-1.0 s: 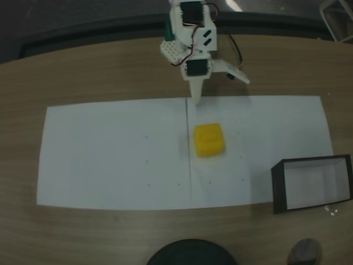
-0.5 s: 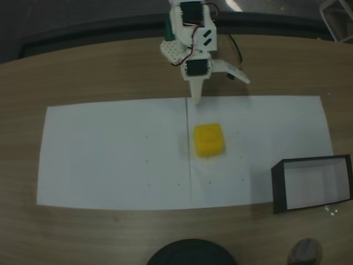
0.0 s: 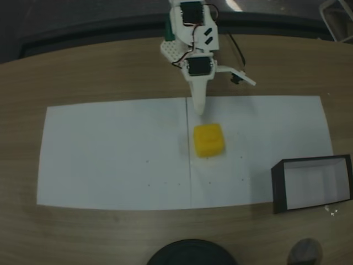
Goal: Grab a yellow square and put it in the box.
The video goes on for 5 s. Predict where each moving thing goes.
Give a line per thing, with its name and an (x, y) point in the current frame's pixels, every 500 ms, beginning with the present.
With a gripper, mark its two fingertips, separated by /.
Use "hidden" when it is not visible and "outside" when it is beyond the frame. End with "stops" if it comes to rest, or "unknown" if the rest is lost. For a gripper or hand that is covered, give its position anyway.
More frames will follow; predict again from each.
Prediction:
yellow cube: (209, 140) (209, 140) (209, 140) (209, 140) (209, 140) (269, 133) (306, 140) (316, 157) (326, 173) (324, 176) (324, 176)
white robot gripper: (199, 113)/(200, 114) (206, 105)/(215, 108) (215, 112)/(222, 130) (215, 127)/(222, 154) (212, 132)/(215, 152) (263, 118)/(282, 138) (296, 120)/(322, 138) (306, 134)/(331, 149) (317, 149)/(341, 161) (303, 51)/(312, 47) outside

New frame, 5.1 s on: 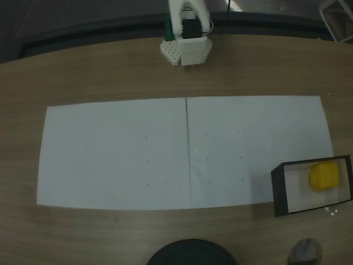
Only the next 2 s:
white robot gripper: outside outside (188, 107)/(189, 108) (191, 105)/(192, 107) (194, 103)/(195, 105)

